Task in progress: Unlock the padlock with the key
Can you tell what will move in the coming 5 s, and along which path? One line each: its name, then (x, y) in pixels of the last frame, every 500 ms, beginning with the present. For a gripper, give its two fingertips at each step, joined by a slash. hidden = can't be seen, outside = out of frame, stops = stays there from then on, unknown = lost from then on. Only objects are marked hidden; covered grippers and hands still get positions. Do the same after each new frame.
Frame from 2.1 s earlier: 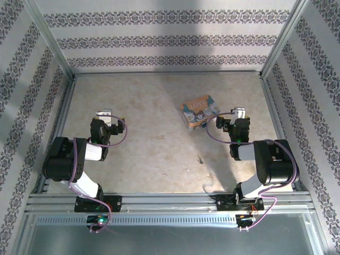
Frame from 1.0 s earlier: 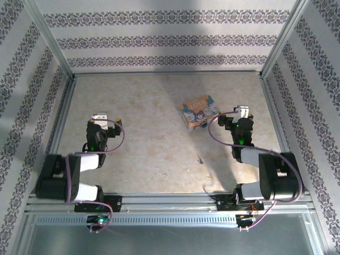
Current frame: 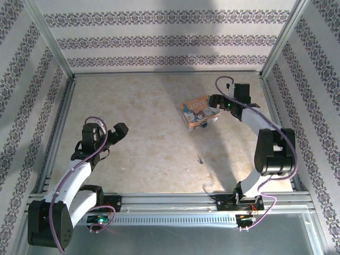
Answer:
orange LOVE tin box: (200, 113) (197, 114) (194, 116) (177, 122) (170, 123) stops
small blue padlock: (204, 125) (200, 127) (196, 129) (176, 135) (167, 137) stops
robot's left gripper: (114, 135)/(126, 127) (116, 139)/(127, 130) (115, 138)/(127, 130) (115, 138)/(126, 130) (117, 138)/(128, 129) (130, 140)/(141, 133) (131, 138)/(143, 131) stops
robot's right gripper: (213, 100)/(229, 103) (205, 100)/(218, 104) (198, 110)/(211, 114) (180, 123)/(193, 125) (173, 130)/(186, 131) (192, 138)/(205, 138) (203, 160)/(210, 161) (201, 161)/(206, 161) (200, 161)/(204, 162) (201, 163)/(202, 163) (200, 161)/(201, 162)

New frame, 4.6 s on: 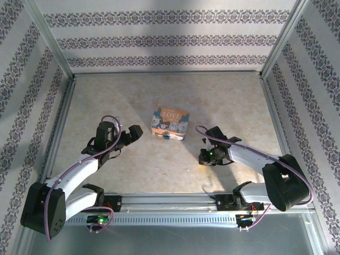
small metal key: hidden hidden (195, 141) (186, 137) (173, 137) (168, 139) (167, 139) (167, 130) (165, 128) stops
robot's left gripper: (130, 137)/(142, 130) (129, 137)/(141, 130) (134, 129)/(143, 127) (150, 126)/(152, 127) (164, 131)/(165, 133) (168, 133)/(169, 135) (170, 134)/(170, 134) (165, 126)/(165, 127) (164, 124)/(164, 124) stops
robot's right gripper: (200, 162)/(202, 162) (200, 161)/(200, 161) (199, 148)/(199, 148) (187, 134)/(187, 134) (173, 138)/(173, 138) (169, 139)/(169, 139) (168, 140)/(168, 140) (173, 135)/(177, 129) (165, 134)/(168, 129) (162, 134)/(164, 131) (163, 132)/(163, 131)

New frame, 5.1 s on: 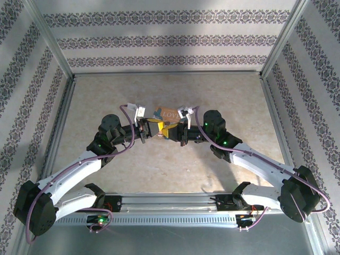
small metal key: (163, 130) (165, 135) (178, 132) hidden hidden hidden hidden hidden hidden hidden hidden
robot's left gripper: (164, 123)/(164, 123) (158, 119)/(161, 123) (147, 133)/(155, 137) (153, 142)/(163, 146) (158, 135)/(168, 139) (158, 126)/(168, 130) (159, 133)/(167, 137) (163, 132)/(170, 135) (166, 133)/(171, 135) stops
robot's right gripper: (163, 131)/(163, 131) (166, 135)/(166, 135) (179, 131)/(179, 131) (173, 127)/(173, 127) stops

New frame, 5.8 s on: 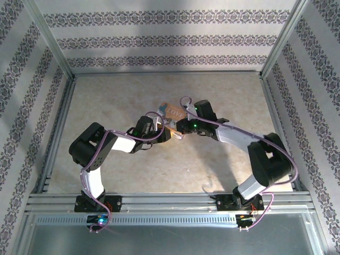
small metal key: hidden (180, 146) (178, 146) (177, 143) (176, 141) (175, 139) stops
robot's right gripper: (176, 127)/(176, 126) (180, 149)/(180, 148) (179, 151)/(179, 151) (180, 148)/(180, 148) (178, 146)/(179, 145) stops

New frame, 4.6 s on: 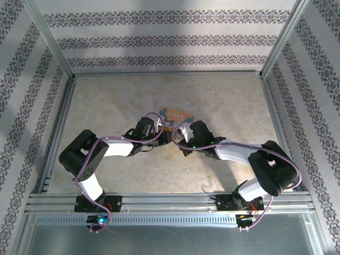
robot's left gripper: (171, 138)/(174, 137) (171, 138)/(174, 137) (170, 138)/(173, 137) (170, 137)/(173, 136) (170, 137)/(172, 136) (170, 137)/(173, 136) (171, 136)/(173, 135) (172, 133)/(175, 132) (173, 133)/(175, 132) (171, 140)/(174, 138) (160, 136)/(166, 134)
robot's right gripper: (179, 144)/(179, 144) (179, 143)/(179, 143) (176, 143)/(176, 143) (175, 142)/(176, 142) (175, 141)/(175, 141) (176, 139)/(176, 139) (176, 138)/(176, 138) (176, 135)/(176, 135) (176, 135)/(177, 135) (174, 142)/(175, 142) (173, 142)/(173, 141)

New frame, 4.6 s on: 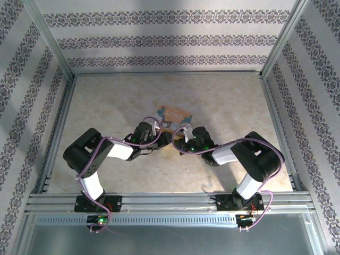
orange LOVE tin box: (173, 123) (171, 124) (169, 127) stops
small blue padlock: (173, 137) (169, 139) (166, 142) (164, 145) stops
small metal key: (174, 139) (172, 141) (169, 145) (167, 148) (166, 149) (166, 149) (165, 149) (165, 149) (165, 149) (165, 149) (166, 146)
robot's left gripper: (169, 141)/(174, 138) (155, 136)/(161, 133) (134, 141)/(143, 137) (134, 147)/(142, 142) (140, 147)/(146, 142) (146, 148)/(150, 143) (153, 147)/(156, 142) (157, 147)/(160, 143) (162, 147)/(163, 144) (163, 145)/(163, 144) (163, 143)/(163, 143)
robot's right gripper: (174, 141)/(174, 141) (173, 142)/(173, 142) (170, 146)/(170, 146) (167, 148)/(167, 148) (166, 149)/(166, 149) (165, 149)/(166, 149) (165, 150)/(165, 150) (165, 150)/(165, 150) (165, 150)/(165, 150) (165, 149)/(165, 149) (166, 146)/(170, 147)

